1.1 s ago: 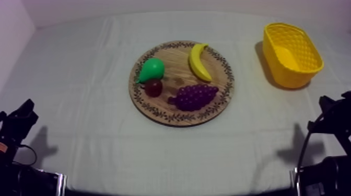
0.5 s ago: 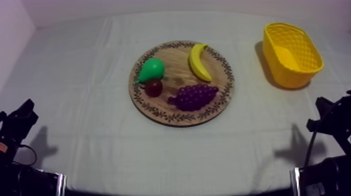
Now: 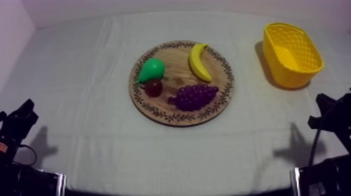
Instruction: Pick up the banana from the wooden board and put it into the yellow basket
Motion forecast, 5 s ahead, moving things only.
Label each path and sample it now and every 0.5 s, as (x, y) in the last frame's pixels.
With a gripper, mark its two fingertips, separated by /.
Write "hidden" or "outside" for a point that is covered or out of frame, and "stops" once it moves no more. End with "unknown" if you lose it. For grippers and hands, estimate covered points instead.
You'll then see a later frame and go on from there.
yellow banana: (198, 63) (198, 63) (198, 63) (198, 63) (198, 63) (198, 63) (198, 63) (198, 63) (198, 63) (199, 62) (204, 57)
robot's right gripper: (318, 97)/(319, 97) (321, 49)/(321, 49) (277, 27)/(277, 27) (237, 19)/(238, 19) (217, 33)/(221, 32) (206, 42)/(229, 36) (206, 48)/(225, 42) (197, 57)/(214, 51) (192, 61)/(209, 56) (187, 67)/(202, 62) (190, 63)/(199, 60)

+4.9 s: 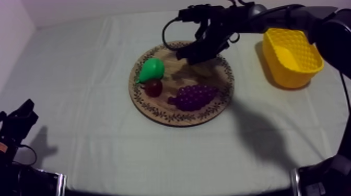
yellow banana: (199, 61) (223, 40) (249, 26) (282, 35) (299, 44) (292, 52) (286, 57) stops
robot's right gripper: (189, 64)/(198, 61) (197, 49)/(206, 47) (243, 21)/(253, 21) (285, 29)/(294, 30) (290, 42)/(299, 44) (287, 44)/(297, 46) (285, 41)/(295, 43) (311, 42)/(311, 42) (325, 66)/(325, 66) (318, 97)/(319, 97) (319, 103)/(319, 103)

